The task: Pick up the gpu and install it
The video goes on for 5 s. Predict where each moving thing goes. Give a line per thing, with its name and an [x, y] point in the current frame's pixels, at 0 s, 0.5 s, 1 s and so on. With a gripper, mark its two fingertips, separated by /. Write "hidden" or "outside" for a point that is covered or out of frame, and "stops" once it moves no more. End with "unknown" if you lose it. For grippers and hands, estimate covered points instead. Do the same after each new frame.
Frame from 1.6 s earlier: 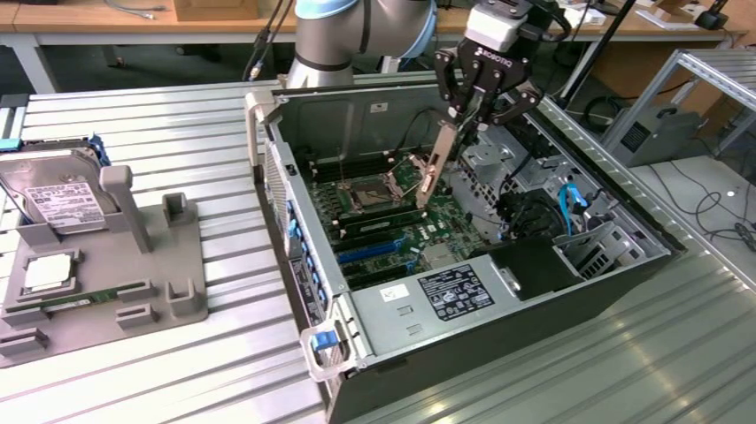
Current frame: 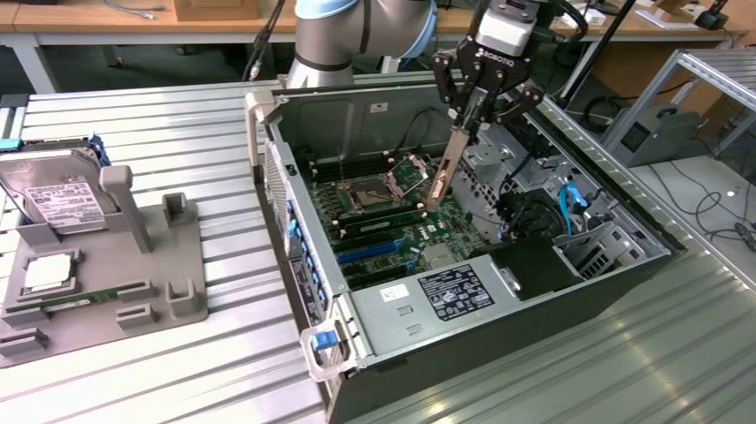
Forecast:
graphics card with metal bracket: [456, 152] [453, 152] [449, 151] [445, 151] stops

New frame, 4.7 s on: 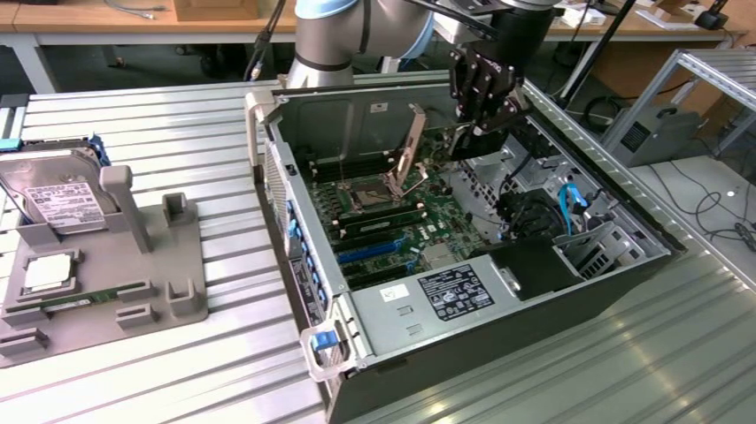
graphics card with metal bracket: [446, 144] [444, 146] [442, 147] [440, 149] [437, 150] [436, 152] [435, 153] [433, 153] stops
gripper: [462, 134]/[469, 142] [459, 136]/[466, 144] [458, 138]/[464, 146] [456, 139]/[462, 147] [454, 140]/[460, 149] [451, 142]/[458, 150] [450, 142]/[456, 151] [448, 143]/[455, 152] stops

